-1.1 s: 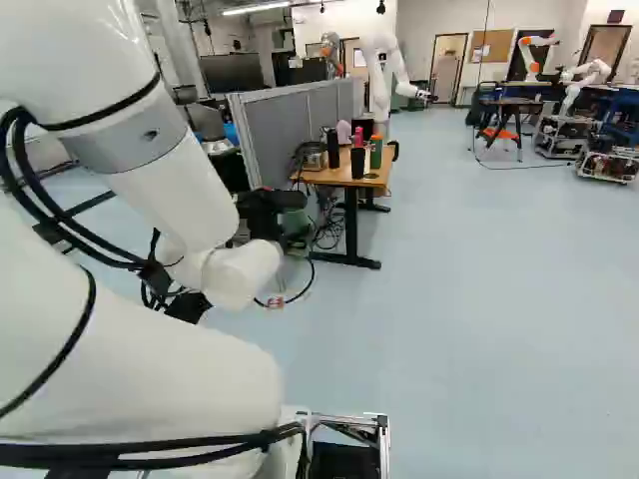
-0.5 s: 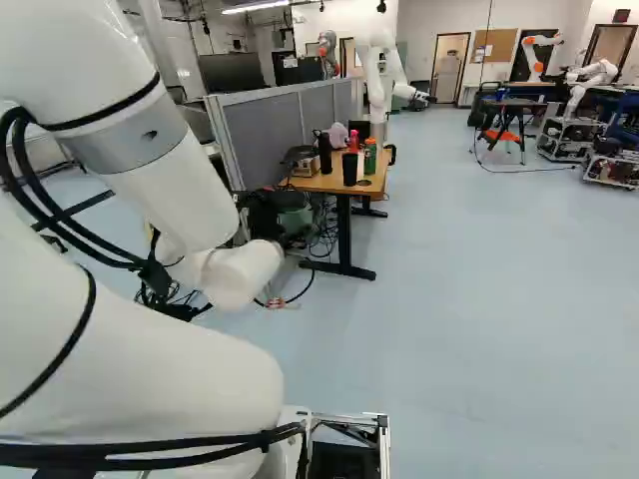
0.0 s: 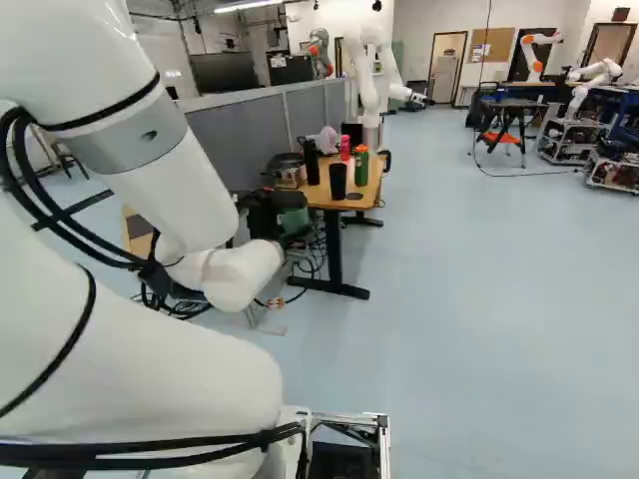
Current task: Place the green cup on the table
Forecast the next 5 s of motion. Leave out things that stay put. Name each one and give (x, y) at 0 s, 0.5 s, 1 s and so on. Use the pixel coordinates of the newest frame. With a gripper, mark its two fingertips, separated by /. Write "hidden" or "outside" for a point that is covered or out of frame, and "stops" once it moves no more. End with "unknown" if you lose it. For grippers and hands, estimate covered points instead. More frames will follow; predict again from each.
green cup: (294, 227) (295, 227) (296, 218) (298, 209) (297, 201) (294, 197) (291, 200) (287, 202) stops
black robot gripper: (279, 224)/(310, 229) (279, 224)/(310, 229) (282, 217)/(312, 222) (284, 207)/(313, 212) (283, 198)/(312, 202) (280, 195)/(308, 199) (277, 198)/(304, 202) (274, 200)/(300, 204) (269, 200)/(302, 205) (263, 198)/(307, 204) (260, 198)/(305, 204)

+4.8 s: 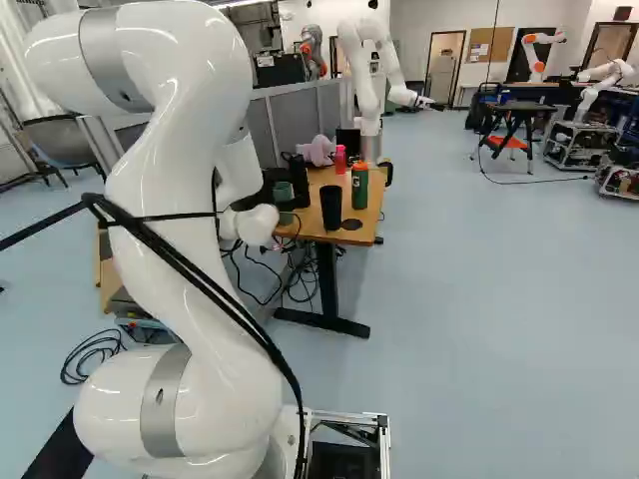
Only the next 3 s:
black robot gripper: (262, 197)/(307, 203) (259, 199)/(304, 205) (256, 201)/(301, 207) (253, 204)/(298, 210) (257, 205)/(303, 211) (263, 209)/(310, 215) (268, 216)/(318, 223)

